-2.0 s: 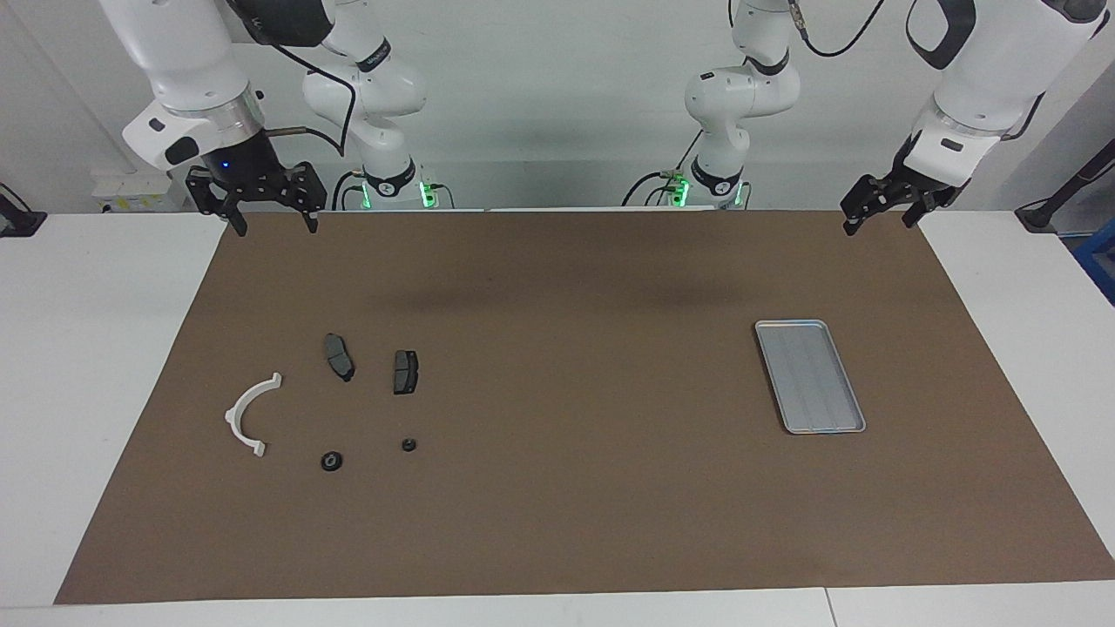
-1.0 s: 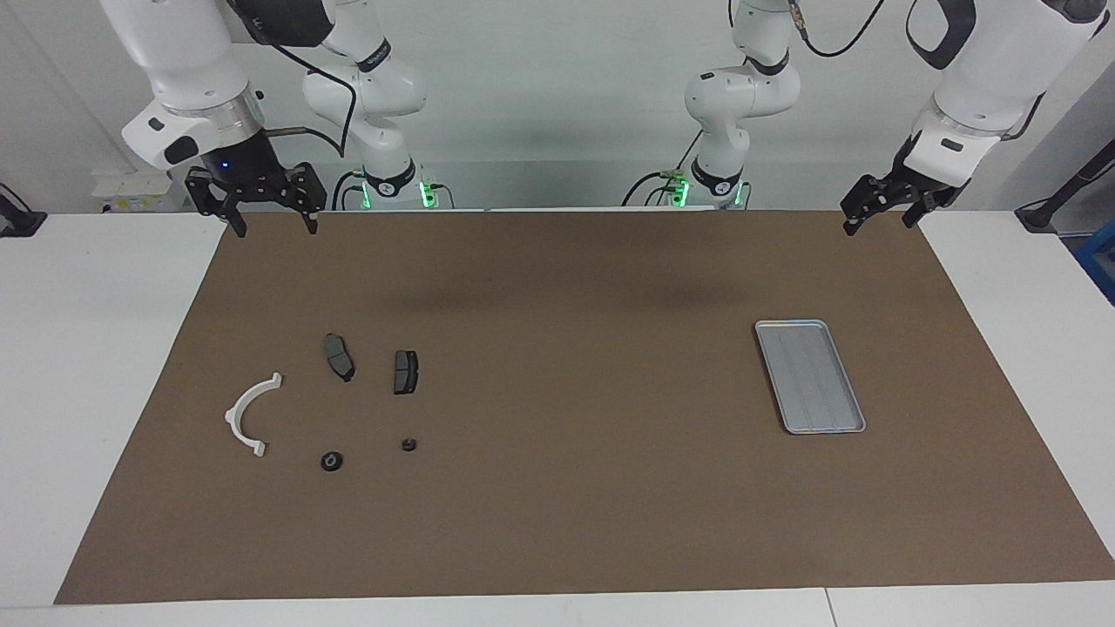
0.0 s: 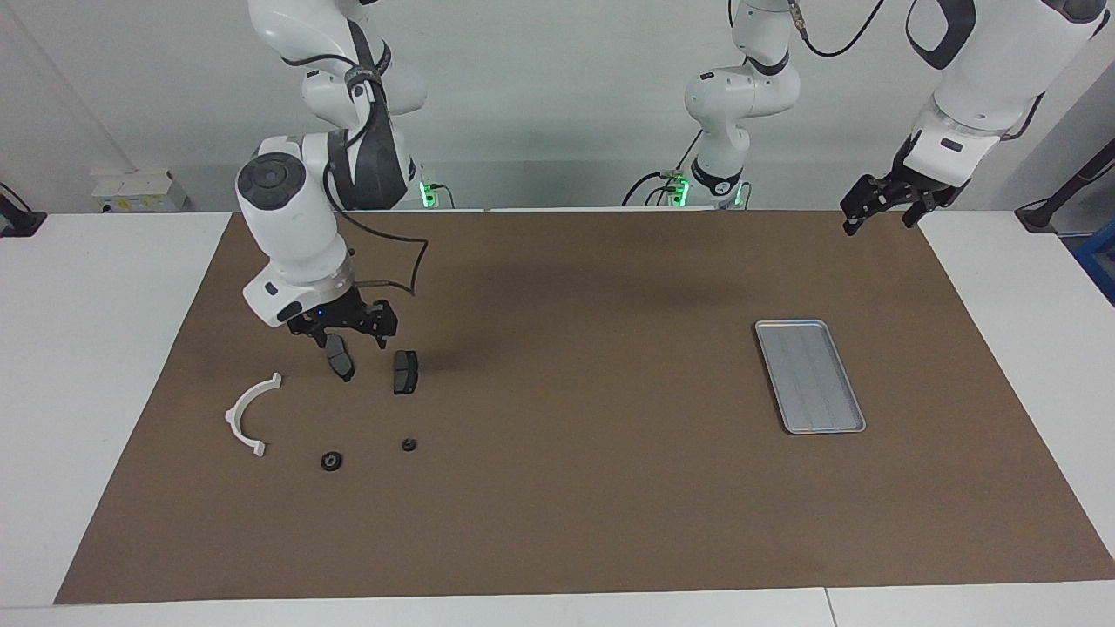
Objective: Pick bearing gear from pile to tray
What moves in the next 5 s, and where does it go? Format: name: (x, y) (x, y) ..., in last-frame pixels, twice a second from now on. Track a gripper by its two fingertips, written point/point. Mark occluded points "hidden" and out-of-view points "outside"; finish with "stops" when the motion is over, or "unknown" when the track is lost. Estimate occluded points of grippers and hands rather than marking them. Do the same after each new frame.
small black bearing gear: (409, 444) (409, 444) (409, 444) (409, 444) (409, 444) (410, 445) (409, 447) (400, 412) (475, 321) (576, 324) (597, 355)
robot's right gripper: (326, 344)/(381, 345) (356, 391)/(407, 396) (382, 426)/(425, 433) (383, 434)/(428, 442) (384, 442)/(429, 449) (392, 448)/(418, 452) (400, 450)/(412, 452) (376, 410)/(390, 412) (467, 310)/(481, 314) (570, 322)/(581, 328) (589, 356)/(600, 361)

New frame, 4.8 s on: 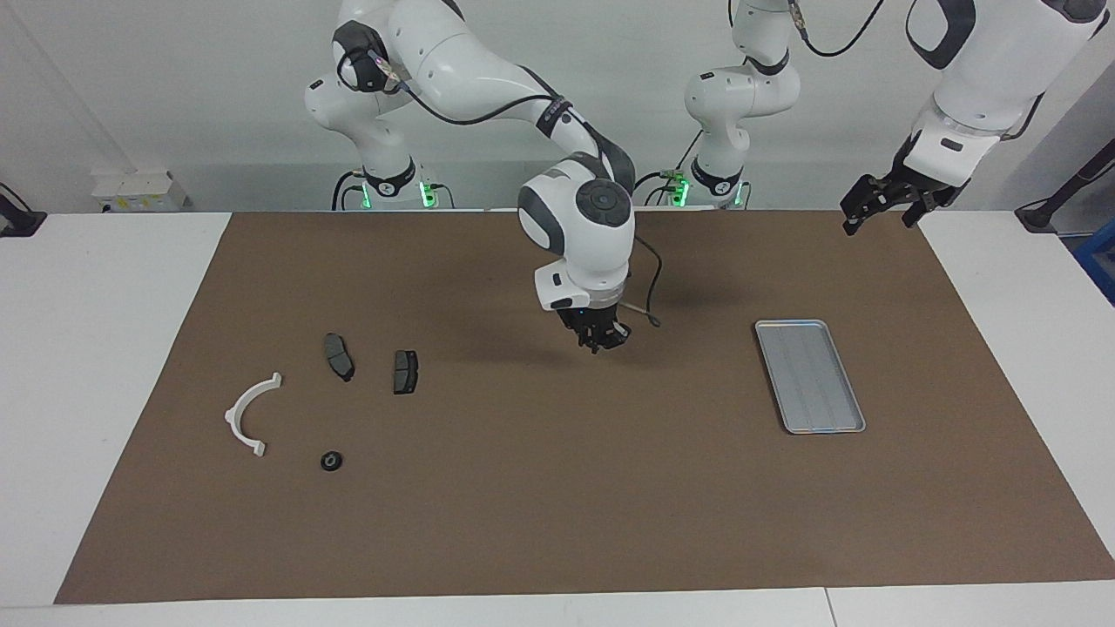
small black bearing gear: (596, 348) (599, 371) stops
robot's left gripper: (852, 230)/(907, 222) (852, 230)/(907, 222) (852, 230)/(907, 222) (844, 230)/(899, 223) (779, 251)/(826, 234) (653, 332)/(691, 310) (587, 362)/(621, 338) (581, 371)/(613, 347) (583, 375)/(612, 352) (590, 374)/(607, 360) (597, 369)/(605, 362)
robot's right gripper: (584, 346)/(595, 352) (590, 370)/(600, 375) (586, 368)/(601, 375) (522, 356)/(567, 379) (350, 368)/(409, 374) (303, 407)/(357, 415) (296, 440)/(347, 449) (305, 455)/(355, 464) (307, 457)/(355, 467) (316, 463)/(343, 469) (320, 464)/(339, 468)

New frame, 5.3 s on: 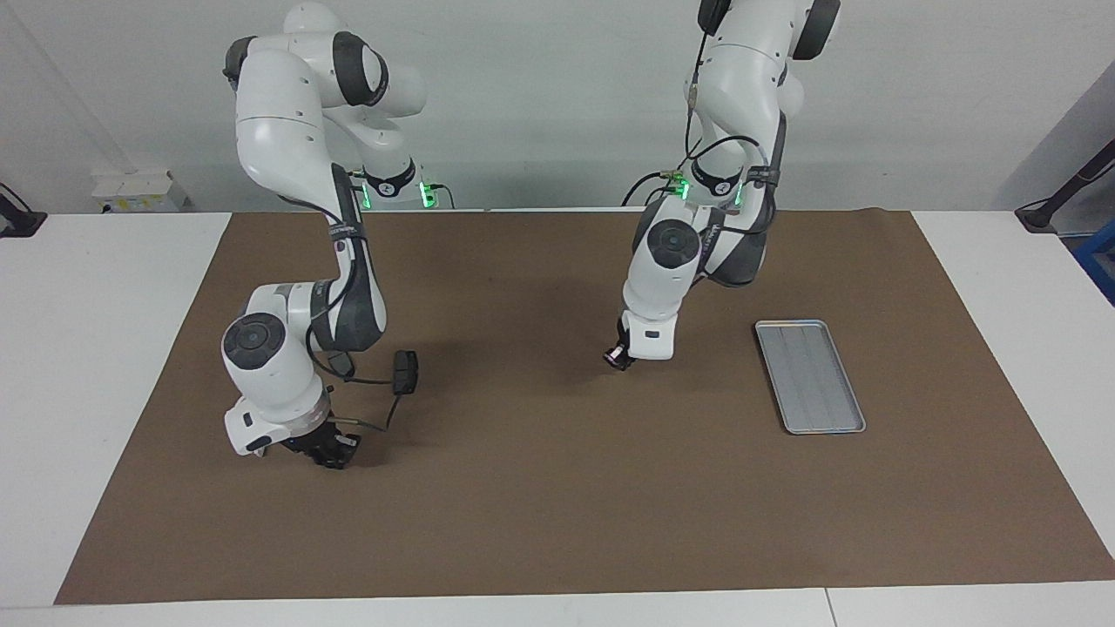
small black bearing gear: (615, 362) (745, 343) (790, 339) stops
larger black bearing gear: (334, 462) (336, 409) (483, 325) (574, 329) (599, 365) (599, 369) (596, 369) (596, 369) (596, 369) (596, 369) (587, 376)
robot's left gripper: (623, 369)/(631, 361) (748, 350)/(758, 345) (795, 344)/(806, 343) (792, 341)/(803, 340) (789, 344)/(800, 343) (780, 345)/(816, 340) (740, 353)/(779, 338) (699, 369)/(732, 345) (611, 400)/(646, 375) (575, 383)/(611, 360) (582, 390)/(616, 367)
robot's right gripper: (321, 460)/(339, 464) (323, 407)/(343, 410) (463, 309)/(483, 316) (574, 318)/(591, 326) (586, 365)/(600, 373) (589, 369)/(604, 377) (578, 368)/(605, 382) (512, 385)/(557, 404) (436, 393)/(487, 403) (340, 393)/(398, 386) (268, 301)/(332, 293)

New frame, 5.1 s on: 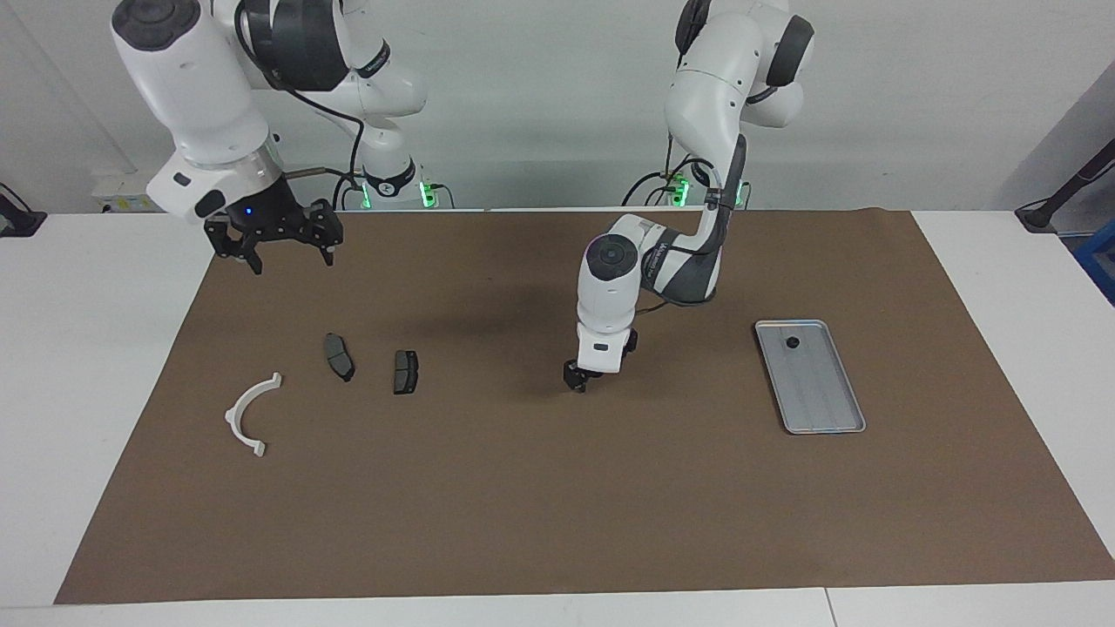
larger black bearing gear: (584, 378) (597, 381) (640, 386) (775, 400) (816, 398) stops
robot's left gripper: (583, 390)/(615, 368) (589, 386)/(601, 378) (650, 395)/(663, 387) (782, 408)/(795, 401) (815, 409)/(828, 403) (806, 403)/(830, 393) (832, 331)/(875, 315) (828, 291)/(873, 276) (806, 273)/(855, 262) (815, 265)/(866, 257) (820, 252)/(872, 244)
robot's right gripper: (262, 273)/(328, 266) (241, 230)/(308, 225) stops

